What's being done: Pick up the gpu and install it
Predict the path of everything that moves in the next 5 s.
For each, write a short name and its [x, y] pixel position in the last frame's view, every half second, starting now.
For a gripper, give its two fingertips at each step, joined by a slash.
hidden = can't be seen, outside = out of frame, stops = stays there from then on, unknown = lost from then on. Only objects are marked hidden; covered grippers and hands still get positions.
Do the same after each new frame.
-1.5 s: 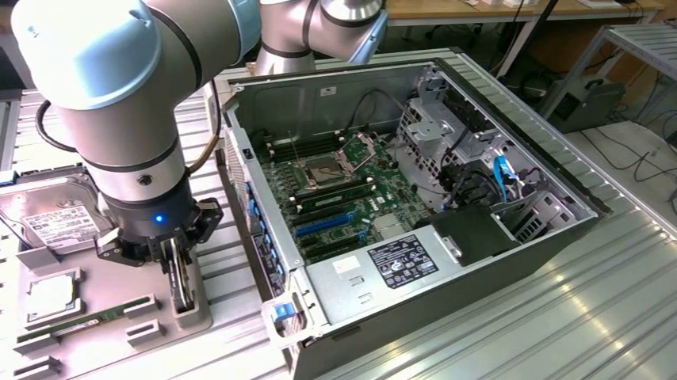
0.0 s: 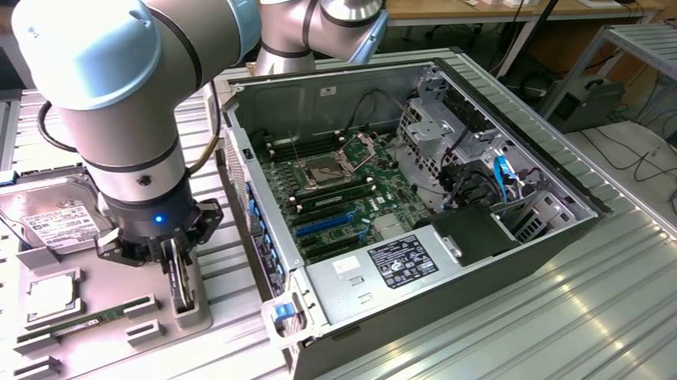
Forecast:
graphics card: [179, 274] [179, 274] [179, 274] [180, 273] [179, 273] [179, 272] [179, 271] [178, 269] [177, 267] [175, 264] [173, 260]
gripper: [186, 262]/[168, 268] [187, 262]/[168, 268] [187, 262]/[168, 268] [185, 263]/[170, 268] [185, 263]/[170, 268] [185, 262]/[170, 267] [184, 260]/[169, 265] [183, 258]/[168, 263] [182, 255]/[167, 260] [181, 251]/[165, 256] [180, 248]/[163, 253]

